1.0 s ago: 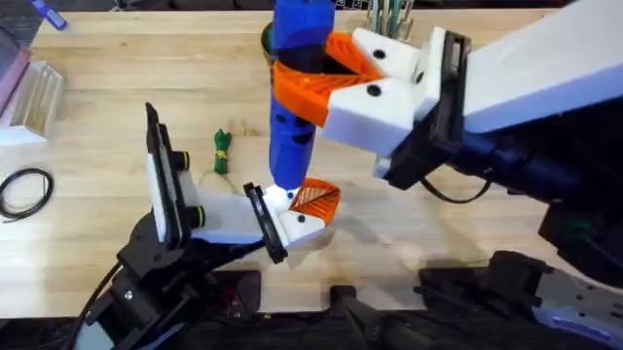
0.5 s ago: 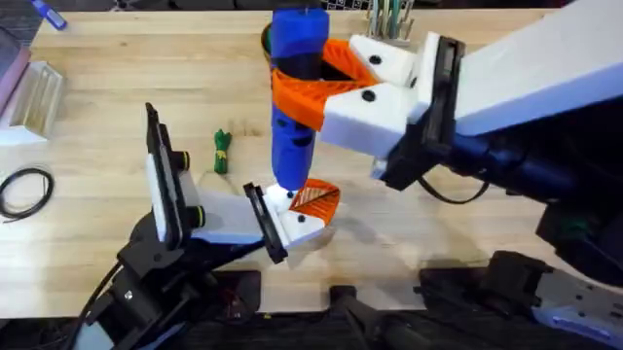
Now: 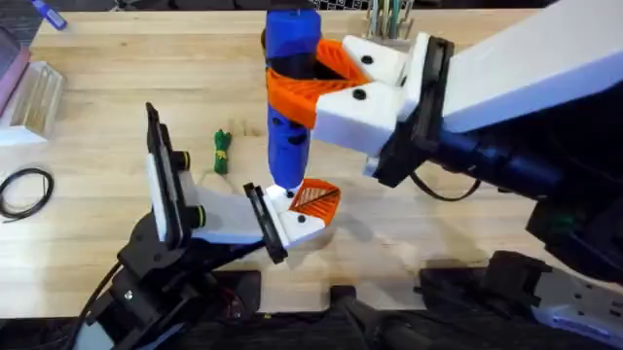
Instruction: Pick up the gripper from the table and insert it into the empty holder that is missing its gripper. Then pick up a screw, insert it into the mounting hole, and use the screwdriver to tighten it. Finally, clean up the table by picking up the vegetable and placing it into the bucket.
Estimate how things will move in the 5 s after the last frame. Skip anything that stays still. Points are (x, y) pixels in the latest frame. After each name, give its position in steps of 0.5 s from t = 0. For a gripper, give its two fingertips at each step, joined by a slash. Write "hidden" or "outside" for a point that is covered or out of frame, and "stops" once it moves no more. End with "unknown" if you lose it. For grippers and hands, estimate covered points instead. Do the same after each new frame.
blue electric screwdriver: (291, 93) (301, 91) (298, 92) (295, 93) (295, 92) (294, 94) (292, 95) (291, 95) (327, 51) (384, 39) (387, 59)
right gripper: (268, 71)/(289, 44) (278, 67)/(301, 39) (275, 70)/(297, 42) (272, 71)/(294, 43) (272, 69)/(294, 42) (272, 73)/(293, 45) (269, 73)/(290, 46) (267, 73)/(288, 46) (323, 2)/(349, 0) (386, 60)/(395, 27) (380, 82)/(390, 45)

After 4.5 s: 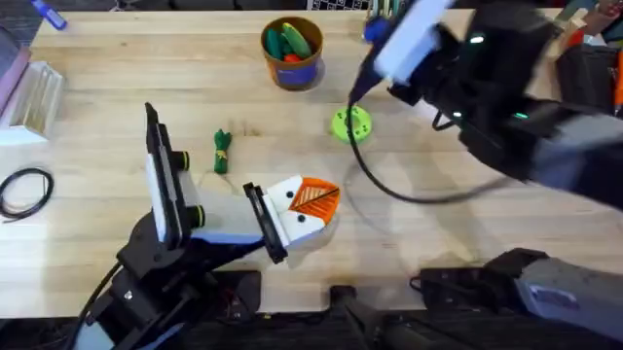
blue electric screwdriver: (384, 39) (387, 59) (390, 79) (391, 87) stops
green toy asparagus bunch: (222, 152) (222, 152) (222, 152) (222, 152) (222, 152) (222, 152) hidden hidden (222, 152) (227, 148) (242, 129)
left gripper: (338, 187)/(340, 191) (338, 187)/(340, 191) (338, 187)/(340, 191) (334, 180)/(344, 197) (325, 166)/(354, 217) (276, 137)/(325, 173) (201, 113)/(276, 122) (186, 133)/(253, 132) (178, 151)/(236, 142) (205, 151)/(244, 147) (235, 128)/(247, 126)
right gripper: (386, 60)/(395, 27) (380, 82)/(390, 45) (374, 104)/(385, 63) (372, 112)/(394, 57) (376, 88)/(414, 32) (372, 81)/(428, 33) (358, 86)/(412, 44) (361, 90)/(416, 49) (363, 93)/(419, 53) stops

